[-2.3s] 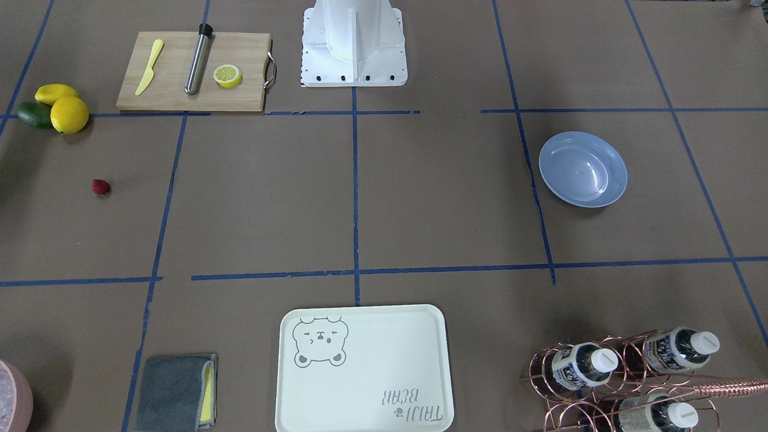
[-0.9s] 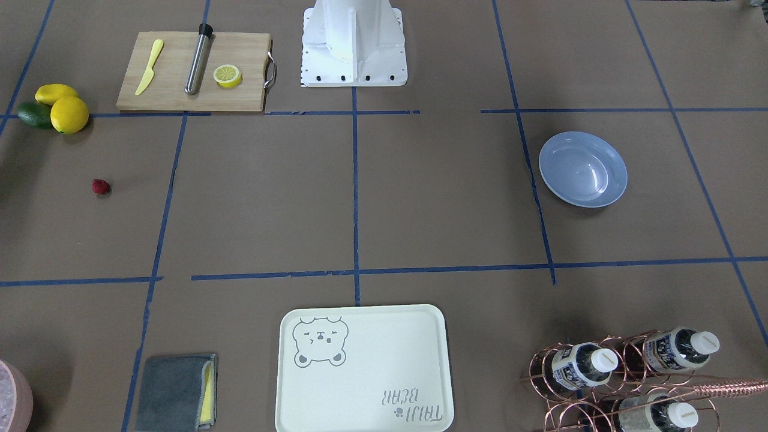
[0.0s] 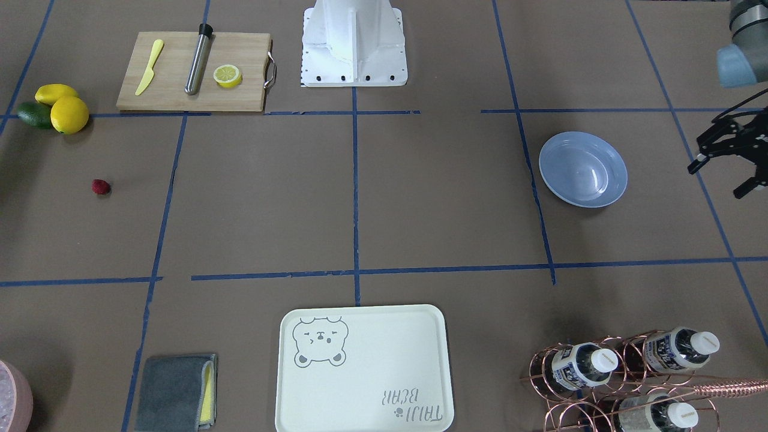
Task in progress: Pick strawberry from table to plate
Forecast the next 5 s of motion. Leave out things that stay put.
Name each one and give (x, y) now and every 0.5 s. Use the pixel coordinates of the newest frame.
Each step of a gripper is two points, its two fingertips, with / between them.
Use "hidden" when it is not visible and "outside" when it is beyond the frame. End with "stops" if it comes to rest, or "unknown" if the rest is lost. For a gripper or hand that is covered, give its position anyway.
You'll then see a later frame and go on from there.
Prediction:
blue plate: (582, 169) (582, 169) (582, 169) (578, 167) (573, 163) (568, 159) (515, 162) (449, 166) (382, 170) (366, 167) (360, 164)
robot's left gripper: (735, 198)/(691, 175) (660, 187)/(626, 177) (630, 176)/(609, 172) (632, 172)/(612, 168) (621, 171)/(612, 169) (608, 166)/(607, 165) (571, 172)/(570, 172) (497, 193)/(496, 192) (421, 175)/(420, 175) (405, 167)/(404, 167) (399, 171)/(398, 170)

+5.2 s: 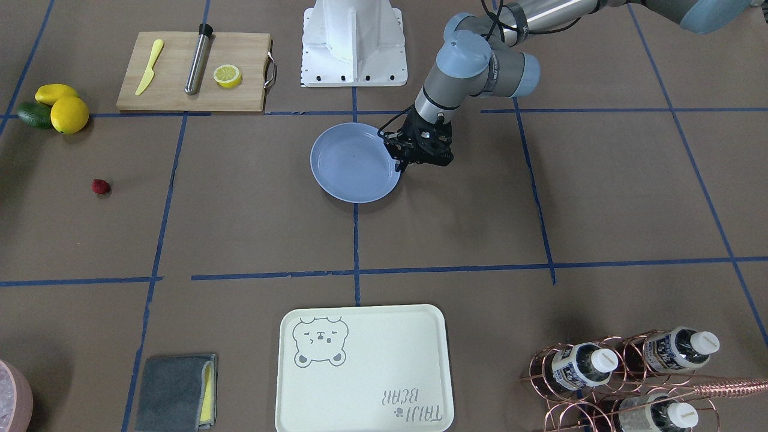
blue plate: (356, 162) (358, 175) (356, 179) stops
robot's left gripper: (397, 171)/(396, 171) (403, 180)/(402, 180) (403, 184)/(401, 184) (399, 187)/(397, 186) (422, 190)/(397, 185) (549, 210)/(500, 199) outside/(732, 200) outside outside outside outside
robot's right gripper: outside outside outside outside outside outside outside outside (66, 150)/(16, 161) (132, 167)/(87, 172) (109, 174)/(63, 179)

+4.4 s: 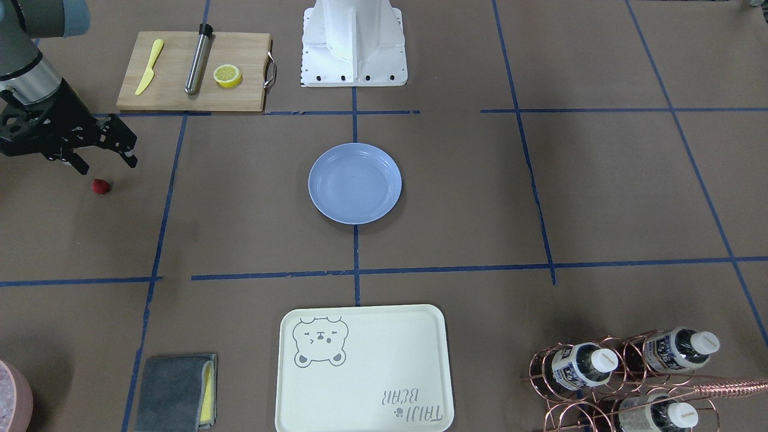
red strawberry: (101, 187) (101, 187) (101, 187) (101, 187) (101, 187) (101, 187) (101, 187) (101, 187) (101, 187) (133, 189) (201, 190)
robot's right gripper: (131, 165)/(85, 171) (112, 170)/(66, 176) (107, 178)/(61, 183) (115, 177)/(70, 184) (115, 183)/(72, 188) (119, 192)/(77, 197) (116, 193)/(80, 198) (114, 192)/(81, 196) (116, 191)/(85, 195) (122, 192)/(108, 194) (228, 194)/(214, 195)

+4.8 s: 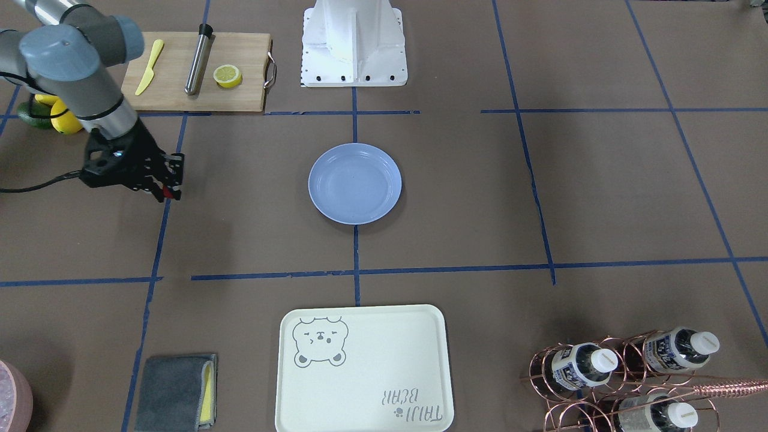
red strawberry: (168, 191) (251, 190) (333, 189) (360, 187) (359, 185) (358, 183) (355, 183) stops
robot's right gripper: (176, 197)/(162, 199) (295, 184)/(280, 184) (359, 193)/(346, 192) (369, 191)/(357, 190) (364, 190)/(352, 188) (364, 187)/(351, 186) (356, 190)/(344, 188) (358, 190)/(343, 189) (357, 198)/(315, 194) (216, 242)/(162, 248) outside

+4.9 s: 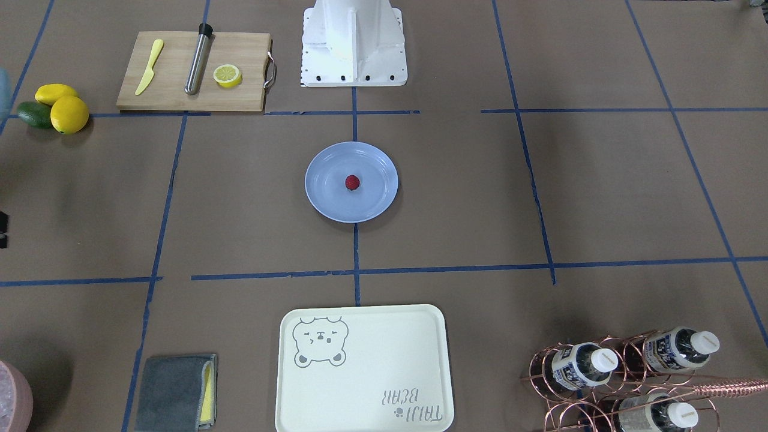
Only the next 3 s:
robot's right gripper: (7, 243)/outside outside outside stops

